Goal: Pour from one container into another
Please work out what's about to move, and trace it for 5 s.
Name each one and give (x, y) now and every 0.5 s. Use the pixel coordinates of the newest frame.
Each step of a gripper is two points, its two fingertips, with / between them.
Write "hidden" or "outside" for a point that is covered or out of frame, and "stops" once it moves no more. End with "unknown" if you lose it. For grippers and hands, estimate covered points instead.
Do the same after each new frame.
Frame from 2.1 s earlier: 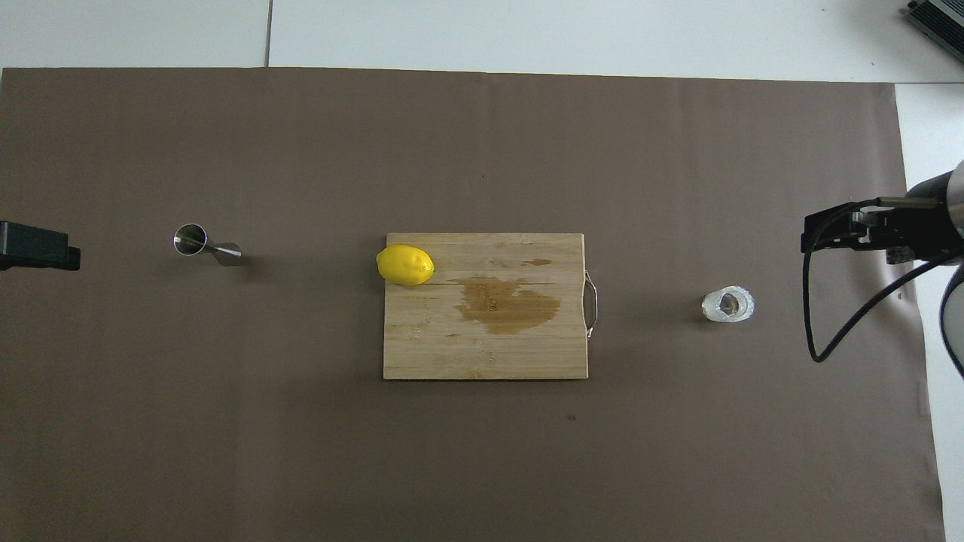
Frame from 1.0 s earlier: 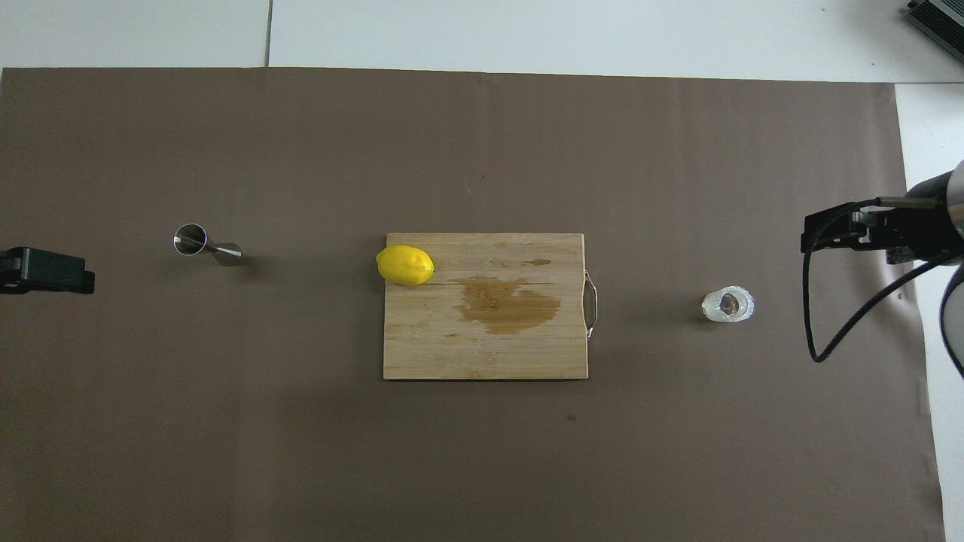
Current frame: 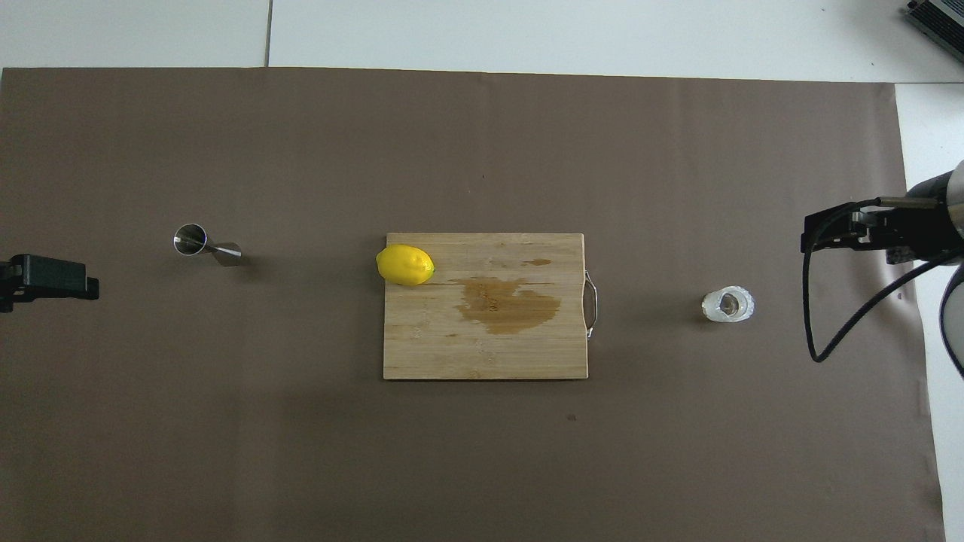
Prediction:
robot's left gripper: (86, 287)/(3, 299) (118, 283)/(53, 305) (133, 275)/(82, 312) (154, 264)/(122, 309) (170, 250)/(159, 304) (160, 226)/(159, 287) (172, 212)/(173, 271) (176, 211)/(178, 268) (181, 211)/(183, 268) stops

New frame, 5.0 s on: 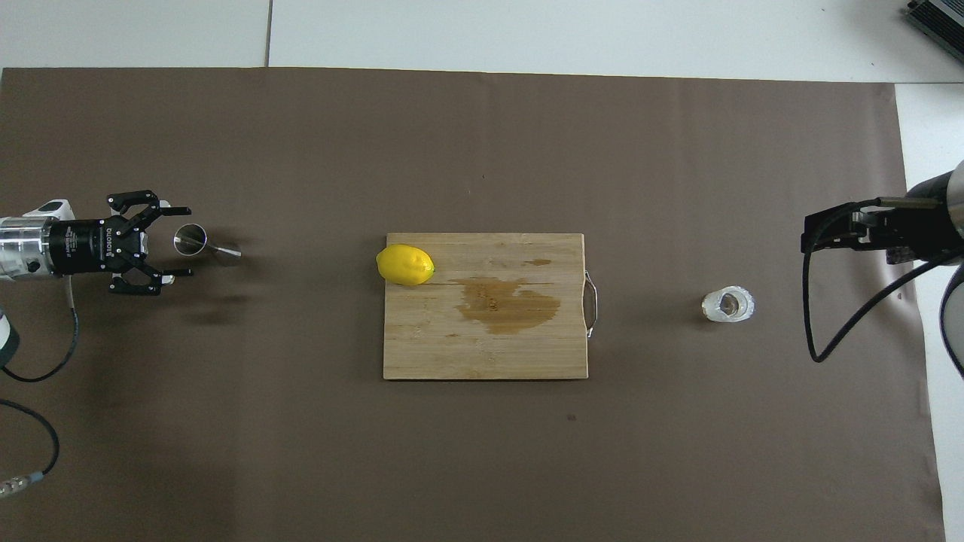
metal jigger: (206, 245) (206, 245) (206, 245) (206, 245) (206, 245) (207, 244) (211, 240) (215, 233) (336, 194) (382, 201) (496, 243)
robot's left gripper: (186, 212)/(188, 269) (190, 216)/(193, 271) (191, 216)/(194, 270) (194, 217)/(197, 267) (196, 219)/(199, 265) (201, 227)/(202, 256) (205, 221)/(206, 250) (227, 188)/(228, 221) (327, 171)/(328, 205) (440, 190)/(442, 224) (510, 229)/(513, 261)

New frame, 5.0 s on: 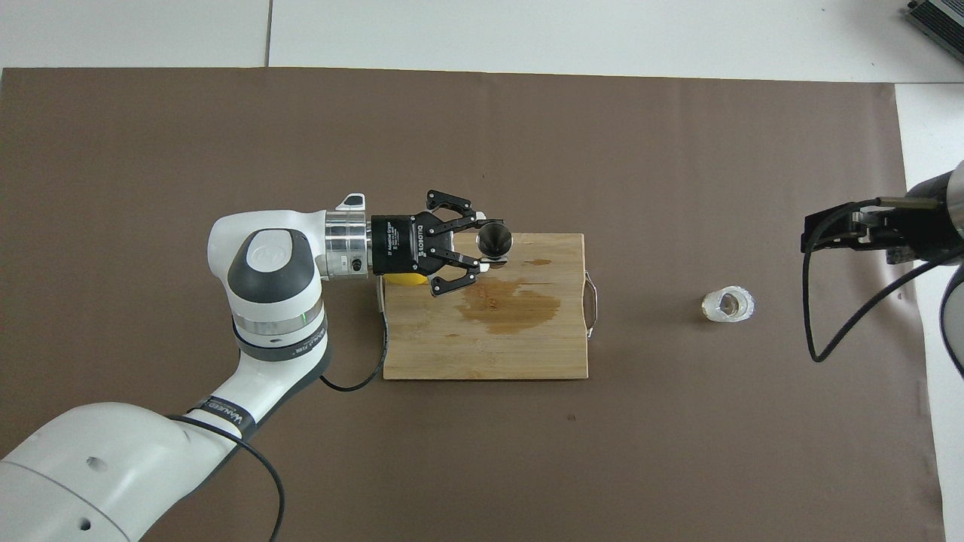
metal jigger: (494, 241) (528, 278) (539, 298) (536, 298) (534, 298) stops
robot's left gripper: (507, 227)/(510, 259) (539, 265)/(544, 296) (542, 276)/(549, 307) (538, 276)/(546, 305) (536, 277)/(544, 306) (529, 270)/(542, 315) (511, 249)/(523, 307) (459, 219)/(459, 280) (427, 219)/(403, 270) (387, 199)/(348, 238) (349, 198)/(293, 221)
robot's right gripper: (890, 252)/(809, 242) (890, 252)/(809, 242) (890, 252)/(809, 242) (890, 252)/(809, 242) (890, 252)/(809, 242) (890, 252)/(809, 242) (890, 252)/(809, 242) (890, 252)/(809, 242) (890, 252)/(809, 242) (891, 260)/(810, 250) (887, 263)/(811, 269)

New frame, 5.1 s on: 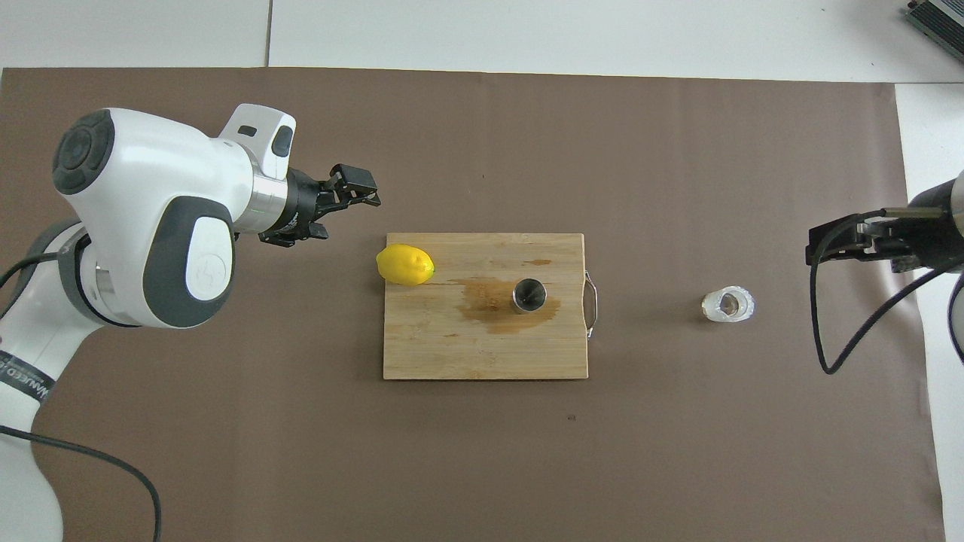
clear shot glass: (728, 304) (728, 304) (728, 304) (728, 304) (728, 304) (728, 304) (728, 304) (725, 310) (723, 304) (648, 283) (592, 276)
robot's left gripper: (343, 198)/(286, 220) (254, 197)/(190, 204) (177, 221)/(100, 227) (167, 233)/(89, 234) (157, 235)/(79, 238) (150, 259)/(70, 259) stops
robot's right gripper: (884, 265)/(810, 274) (827, 272)/(786, 317) (774, 278)/(765, 335) (753, 271)/(753, 327) (742, 274)/(743, 329) (734, 280)/(736, 333) (718, 289)/(721, 335) (714, 294)/(715, 321) (691, 276)/(690, 305) (640, 269)/(636, 299) (597, 264)/(591, 294)

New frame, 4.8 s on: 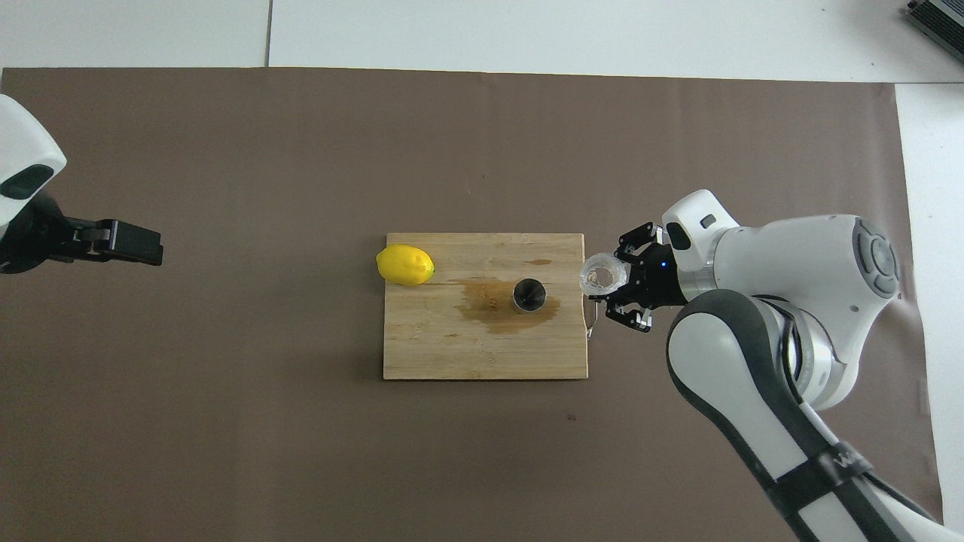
clear shot glass: (602, 275) (573, 278) (569, 274) hidden (566, 269) (559, 271) (553, 272) (554, 270) (556, 270) (561, 274) (567, 280)
robot's right gripper: (607, 265)/(602, 296) (583, 266)/(576, 297) (586, 256)/(579, 288) (584, 249)/(583, 282) (569, 248)/(575, 280) (556, 249)/(565, 280) (554, 249)/(565, 278) (555, 246)/(568, 274) (559, 247)/(574, 274) (561, 247)/(573, 275) (571, 261)/(575, 293)

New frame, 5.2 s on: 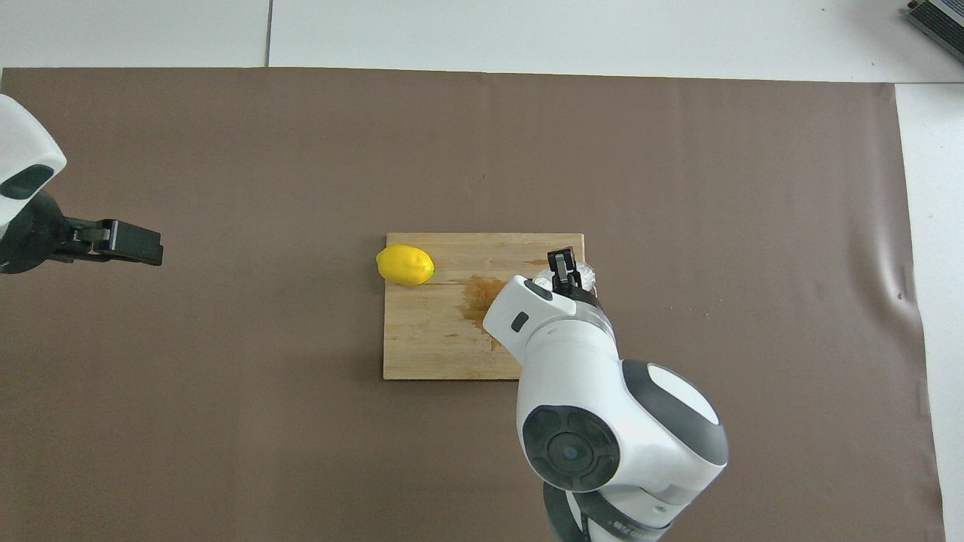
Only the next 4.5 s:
clear shot glass: (568, 282) (603, 282) (665, 277) (689, 292) (699, 302) stops
robot's right gripper: (581, 264)/(582, 296) (627, 258)/(625, 290) (661, 262)/(660, 292) (686, 284)/(683, 311) (699, 285)/(695, 322) (715, 267)/(706, 319) (760, 279)/(735, 326) (792, 257)/(733, 280) (857, 249)/(781, 251) (866, 264)/(790, 264)

